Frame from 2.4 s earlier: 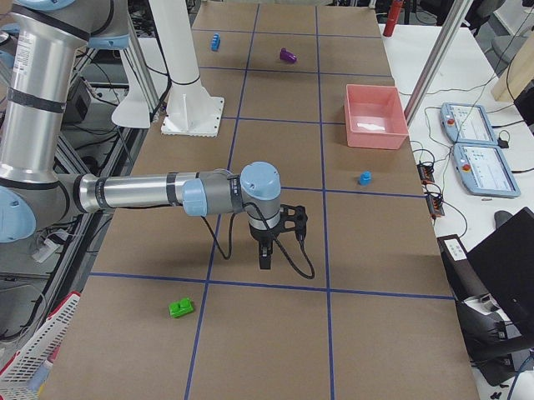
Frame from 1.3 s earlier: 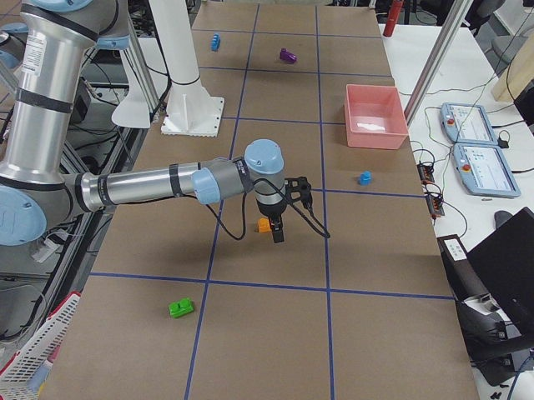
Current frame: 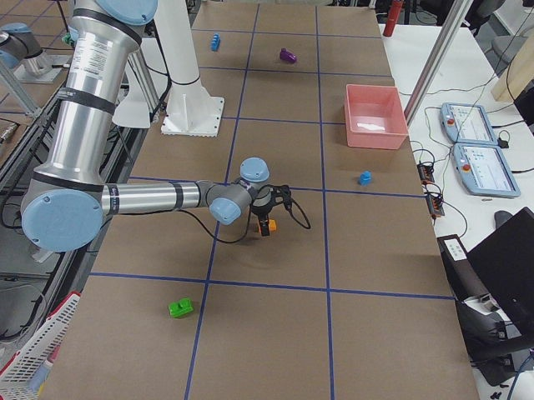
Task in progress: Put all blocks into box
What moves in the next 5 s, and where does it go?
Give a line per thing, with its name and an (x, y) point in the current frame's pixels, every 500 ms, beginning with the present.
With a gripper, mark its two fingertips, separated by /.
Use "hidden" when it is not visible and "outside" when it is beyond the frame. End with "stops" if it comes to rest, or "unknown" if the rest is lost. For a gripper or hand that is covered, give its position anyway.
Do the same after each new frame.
orange block: (267, 226) (267, 226) (274, 213) (303, 176) (332, 137) (357, 116) (374, 119) hidden hidden (375, 134) (375, 134)
robot's right gripper: (264, 214)/(267, 234) (264, 221)/(265, 229) (269, 208)/(270, 216) (299, 174)/(300, 181) (331, 126)/(332, 132) (355, 106)/(357, 111) (371, 113)/(372, 118) (374, 122)/(375, 128) (374, 118)/(376, 130) (375, 108)/(378, 122) (367, 95)/(370, 109)

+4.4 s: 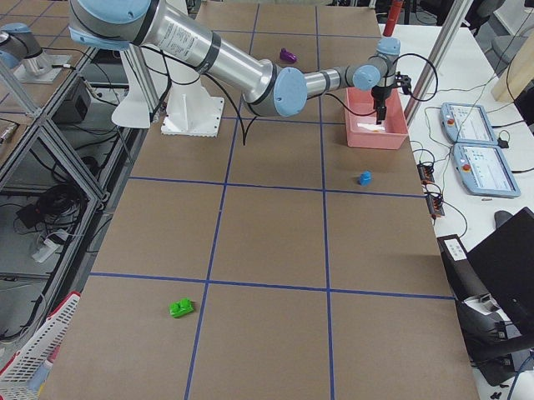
purple block: (288, 56) (288, 56) (288, 56) (288, 56) (288, 56) (288, 56) (289, 55) (298, 57) (317, 62) (337, 68) (356, 76)
robot's left gripper: outside outside (299, 7)/(292, 13) (294, 27)/(286, 33) (288, 41)/(279, 47) (287, 48)/(279, 54) (284, 51)/(281, 54) (287, 50)/(285, 53) (302, 57)/(302, 60) (328, 67)/(329, 70) (352, 75)/(354, 79)
robot's right gripper: (375, 110)/(378, 124) (369, 95)/(372, 109) (349, 108)/(351, 124) (315, 136)/(318, 154) (294, 160)/(296, 179) (292, 164)/(294, 184) (292, 164)/(294, 184) (292, 164)/(294, 184) (294, 160)/(298, 180) stops

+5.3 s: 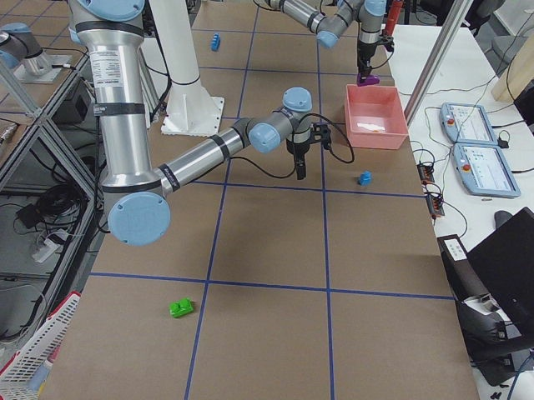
purple block: (368, 81) (363, 94) (359, 107) stops
small blue block: (365, 178) (365, 178) (365, 178) (365, 178) (365, 178) (365, 179) (366, 179) (379, 144) (378, 113) (366, 92) (360, 111)
robot's left gripper: (359, 78)/(361, 82) (361, 78)/(363, 85) (359, 72)/(362, 82) (343, 62)/(344, 70) (319, 47)/(315, 54) (307, 37)/(301, 44) stops
robot's right gripper: (297, 159)/(300, 178) (297, 159)/(300, 178) (300, 160)/(304, 178) (318, 163)/(322, 181) (345, 172)/(350, 189) (360, 171)/(365, 185) (365, 175)/(368, 181) (381, 146)/(383, 152) (377, 101)/(378, 107) (366, 88)/(365, 94) (363, 91)/(363, 97)

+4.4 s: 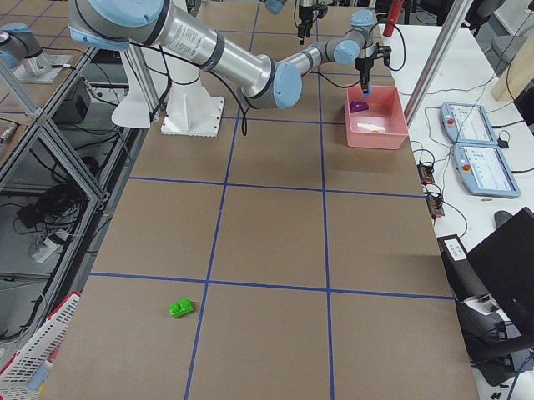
small blue block: (366, 90) (361, 109) (355, 127) stops
robot's left gripper: (307, 37)/(301, 44) (307, 38)/(301, 45) (306, 38)/(301, 45) (298, 33)/(293, 40) (287, 29)/(280, 35) (269, 33)/(260, 38) (248, 33)/(237, 37) (237, 31)/(224, 34) (229, 35)/(215, 36) (221, 37)/(207, 38) (219, 38)/(205, 39)
robot's right gripper: (366, 88)/(366, 93) (363, 90)/(363, 96) (363, 89)/(364, 100) (358, 76)/(359, 89) (342, 79)/(342, 93) (315, 99)/(317, 114) (284, 126)/(288, 142) (261, 147)/(266, 163) (250, 164)/(256, 183) (248, 171)/(254, 191) (250, 171)/(255, 191)

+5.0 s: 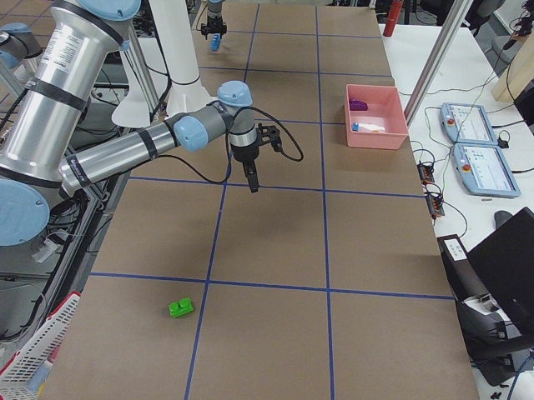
long blue block: (215, 42) (215, 42) (215, 42) (215, 42) (215, 42) (213, 42) (220, 47) (233, 56) (247, 65) (285, 68) (320, 71)
robot's left gripper: (219, 38)/(205, 39) (219, 38)/(205, 39) (218, 39)/(206, 40) (217, 40)/(205, 41) (216, 42)/(206, 43) (213, 43)/(207, 43) (215, 46)/(210, 47) (224, 59)/(220, 61) (246, 67)/(243, 69) (276, 65)/(275, 67) (323, 72)/(324, 76)
robot's right gripper: (250, 171)/(255, 191) (250, 172)/(255, 192) (250, 172)/(255, 192) (250, 172)/(255, 192) (250, 172)/(255, 192) (250, 172)/(255, 192) (253, 178)/(259, 199) (261, 198)/(269, 220) (258, 218)/(267, 241) (247, 235)/(256, 260) (239, 244)/(247, 270)

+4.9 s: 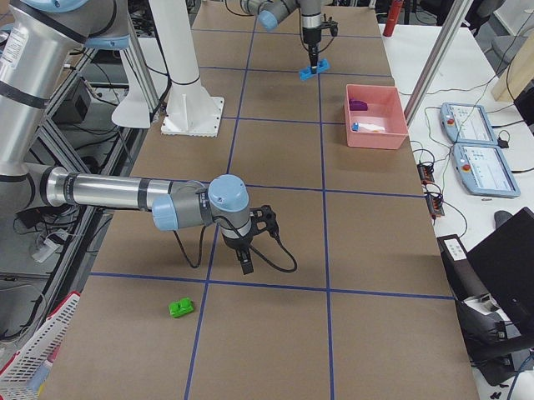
long blue block: (314, 70) (339, 75) (365, 79) (369, 91) (364, 105) (363, 109) stops
robot's left gripper: (311, 70)/(311, 73) (351, 74)/(354, 78) (369, 78)/(372, 82) (368, 76)/(375, 85) (353, 69)/(356, 78) (322, 43)/(316, 51) (310, 19)/(300, 26) stops
robot's right gripper: (240, 243)/(248, 269) (236, 247)/(243, 273) (231, 250)/(238, 276) (228, 251)/(235, 277) (217, 257)/(223, 285) (206, 274)/(210, 302) (197, 276)/(201, 303) (184, 291)/(188, 317) (179, 294)/(183, 321) (179, 296)/(183, 319) (180, 295)/(182, 312)

